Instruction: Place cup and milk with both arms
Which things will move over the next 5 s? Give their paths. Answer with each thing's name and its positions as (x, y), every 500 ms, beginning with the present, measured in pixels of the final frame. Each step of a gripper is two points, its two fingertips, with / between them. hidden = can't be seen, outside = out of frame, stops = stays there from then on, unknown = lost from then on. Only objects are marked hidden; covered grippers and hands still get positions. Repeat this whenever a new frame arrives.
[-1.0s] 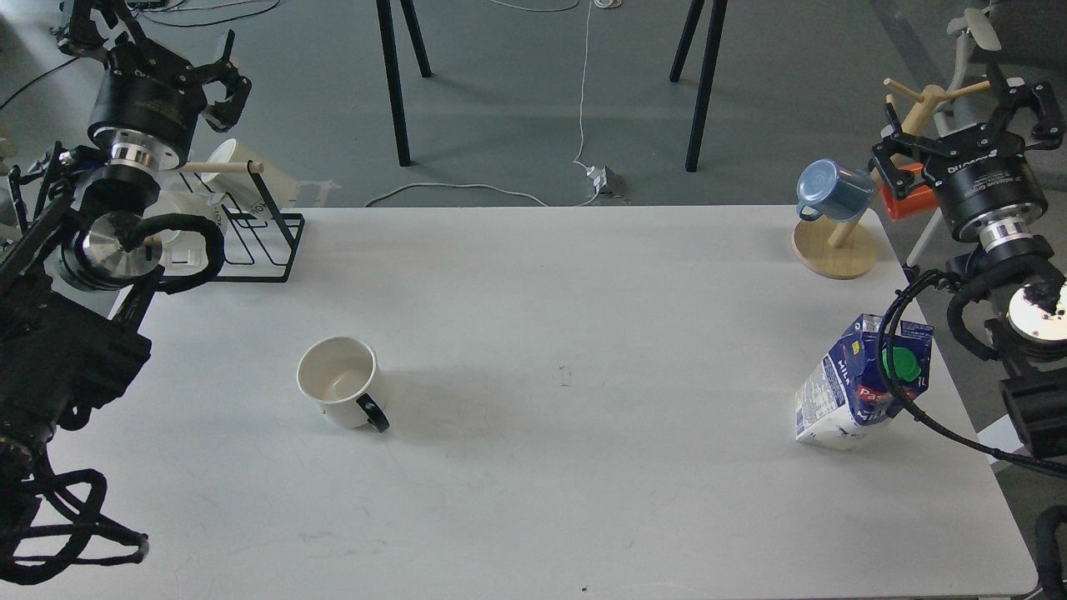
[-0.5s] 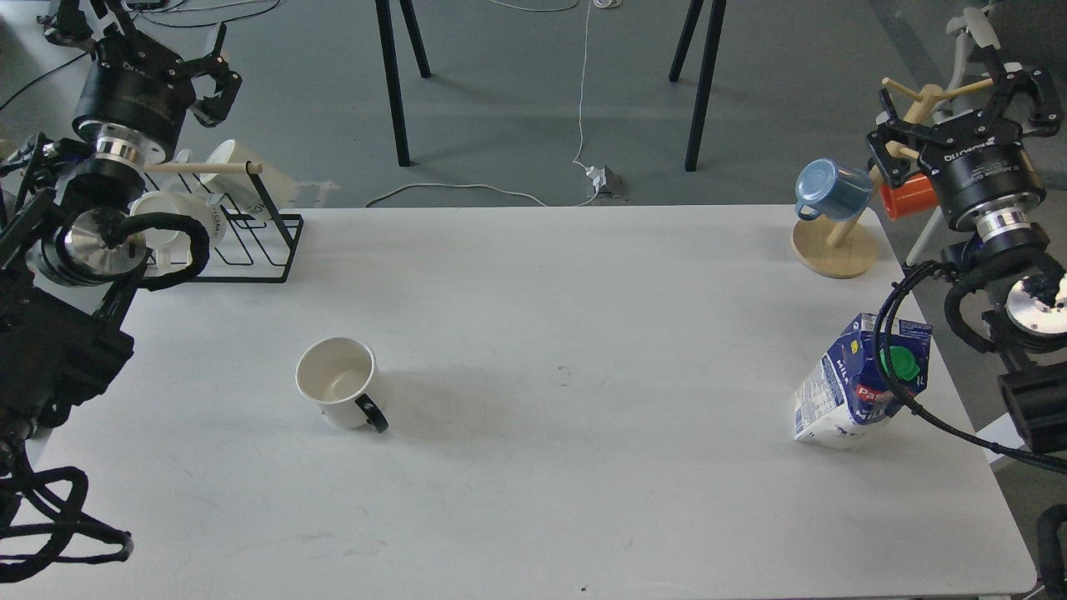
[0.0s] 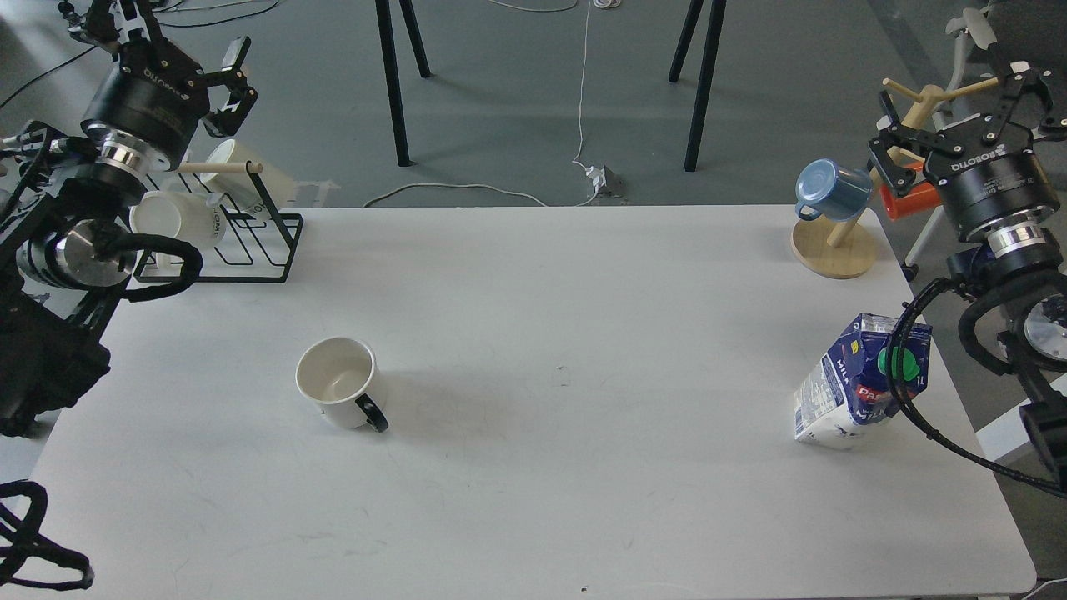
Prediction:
white cup with black handle: (340, 383) (340, 383) (340, 383) (366, 376) (447, 352) (561, 373) (593, 401) stops
robot's left gripper: outside/(260, 58) (275, 207)/(240, 229) (292, 355)/(260, 337) (324, 374)/(322, 373) (370, 326)/(368, 325) (554, 344)/(551, 340) (571, 379)/(560, 365) (576, 262)/(531, 244) outside/(321, 4) (27, 1)/(127, 56) (61, 45)/(155, 93)
robot's right gripper: (985, 61)/(886, 101) (999, 72)/(899, 109) (999, 107)/(903, 141) (1001, 117)/(906, 150) (1004, 127)/(909, 159) (1012, 130)/(917, 162) (1009, 145)/(915, 176) (1045, 209)/(951, 233) outside/(992, 378) (921, 462)/(848, 484) (867, 450)/(796, 472)

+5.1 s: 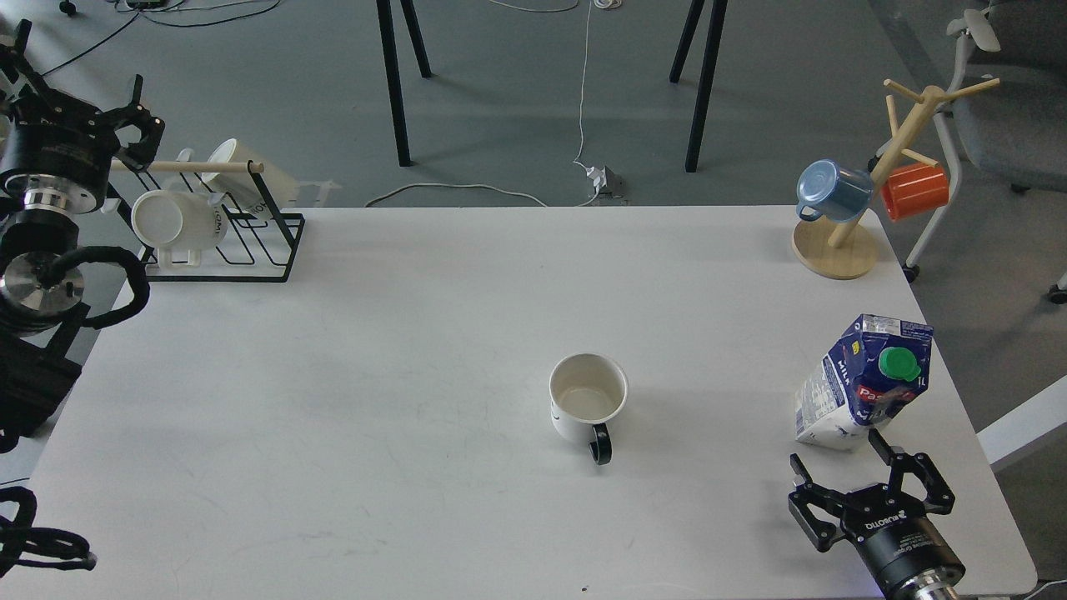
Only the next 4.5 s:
blue and white milk carton with green cap: (860, 382) (858, 377) (855, 378) (844, 377) (787, 366) (713, 364) (687, 375) stops
robot's left gripper: (61, 45)/(154, 94) (62, 50)/(155, 98) (61, 52)/(153, 100) (59, 54)/(151, 102) (56, 59)/(148, 107) (57, 70)/(148, 117) (59, 76)/(149, 123) (60, 78)/(150, 124) (58, 74)/(149, 121) (89, 77)/(181, 121)
robot's right gripper: (869, 442)/(797, 462) (893, 428)/(818, 446) (901, 417)/(825, 433) (865, 388)/(820, 397) (808, 383)/(771, 392) (725, 377)/(689, 391) (715, 388)/(677, 403) (737, 392)/(670, 419) (843, 435)/(773, 462) (1030, 140)/(929, 171)

